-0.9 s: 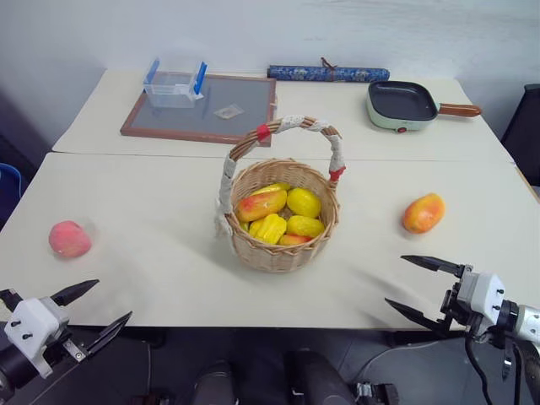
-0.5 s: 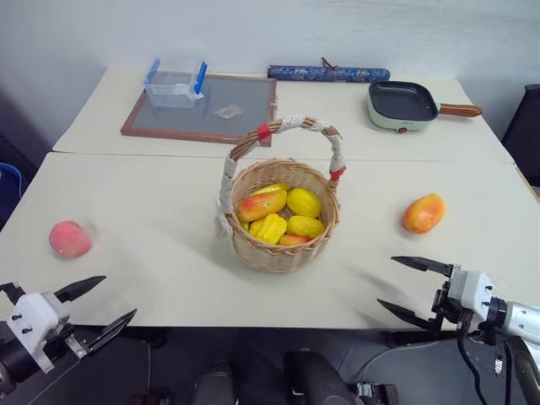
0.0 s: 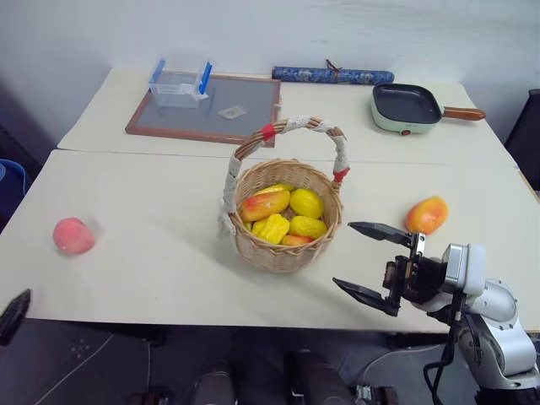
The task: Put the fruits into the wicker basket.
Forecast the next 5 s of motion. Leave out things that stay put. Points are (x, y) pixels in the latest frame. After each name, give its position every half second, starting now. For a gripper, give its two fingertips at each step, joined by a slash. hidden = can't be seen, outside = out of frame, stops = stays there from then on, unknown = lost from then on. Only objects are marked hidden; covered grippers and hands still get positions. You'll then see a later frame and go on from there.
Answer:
pink peach: (73, 235) (75, 235) (159, 227) (244, 219) (296, 204) (294, 204) (297, 205) stops
yellow-red mango: (427, 216) (430, 218) (432, 217) (434, 216) (435, 216) (432, 215) (437, 219) (442, 225) (449, 230) (463, 237) (456, 230)
left gripper: (0, 289)/(30, 289) (55, 218)/(92, 219) (147, 206)/(176, 223) (239, 194)/(261, 228) (282, 197)/(295, 242) (213, 197)/(223, 247) (204, 202)/(214, 253) (209, 207)/(220, 260) (213, 212)/(224, 266) (218, 210)/(229, 263) (218, 211)/(229, 264)
right gripper: (347, 224)/(332, 278) (334, 215)/(320, 273) (364, 219)/(343, 269) (395, 222)/(366, 266) (431, 233)/(397, 266) (501, 253)/(459, 265) (489, 228)/(457, 231) (462, 221)/(444, 219) (439, 213)/(430, 208) (447, 231)/(439, 230) (435, 230)/(424, 230)

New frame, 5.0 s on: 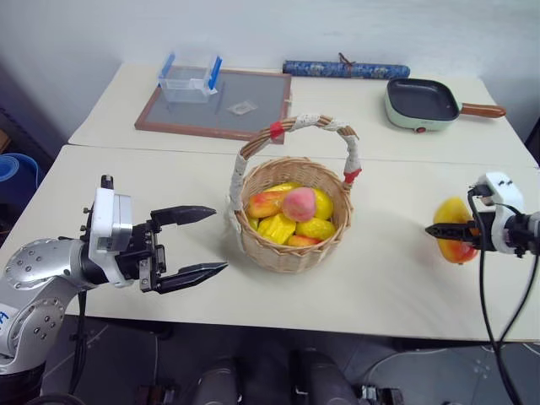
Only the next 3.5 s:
pink peach: (300, 204) hidden (297, 202) (289, 202) (297, 202) (310, 202) (371, 188) (428, 182)
yellow-red mango: (456, 230) (314, 199) (284, 214) (275, 218) (280, 216) (289, 214) (346, 189) (399, 169)
wicker basket: (294, 200) (289, 199) (290, 198) (281, 197) (291, 195) (305, 193) (373, 172) (433, 165)
left gripper: (218, 211)/(229, 264) (211, 216)/(223, 266) (207, 216)/(220, 266) (202, 214)/(214, 262) (199, 212)/(212, 261) (196, 210)/(212, 259) (212, 203)/(224, 252) (226, 199)/(232, 246)
right gripper: (435, 230)/(424, 230) (301, 185)/(285, 214) (292, 173)/(281, 216) (360, 159)/(346, 199) (358, 160)/(347, 186) (337, 167)/(330, 175) (403, 159)/(392, 163) (471, 168)/(451, 174)

